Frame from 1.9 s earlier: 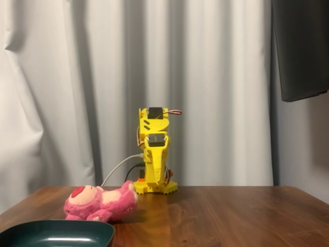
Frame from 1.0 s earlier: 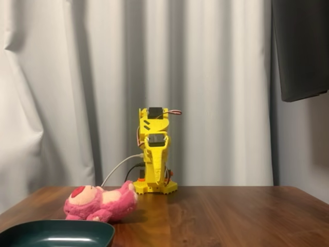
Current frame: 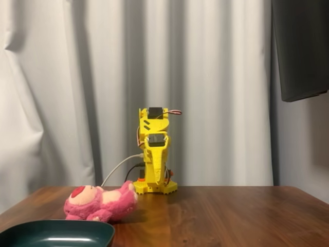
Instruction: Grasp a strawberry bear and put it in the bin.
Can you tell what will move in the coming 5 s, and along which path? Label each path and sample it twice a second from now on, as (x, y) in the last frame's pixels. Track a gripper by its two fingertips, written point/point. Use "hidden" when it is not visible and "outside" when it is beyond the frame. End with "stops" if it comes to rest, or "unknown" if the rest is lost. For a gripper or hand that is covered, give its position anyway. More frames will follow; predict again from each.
pink plush bear: (101, 204) (101, 204) (101, 204) (101, 204) (101, 204) (101, 204) (101, 204) (100, 204) (100, 203) (111, 191) (130, 152)
yellow gripper: (158, 185)/(158, 183) (158, 185)/(158, 183) (160, 185)/(160, 183) (156, 185)/(156, 184) (135, 162)/(137, 163) (112, 173)/(125, 175) (93, 188)/(115, 188) (83, 203)/(110, 199) (85, 206)/(108, 201) (105, 194)/(111, 191) (126, 151)/(128, 151)

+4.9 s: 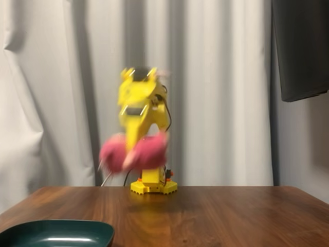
pink plush bear: (134, 153) (118, 147) (94, 136) (70, 126) (51, 126) (37, 181) (47, 226) (58, 237) stops
yellow gripper: (129, 153)/(132, 152) (112, 145)/(116, 146) (85, 129)/(92, 135) (59, 114)/(68, 124) (37, 111)/(49, 127) (29, 113)/(42, 146) (60, 121)/(67, 140) (101, 116)/(104, 119) (142, 90)/(143, 93) (146, 153)/(147, 153) (144, 181)/(145, 181)

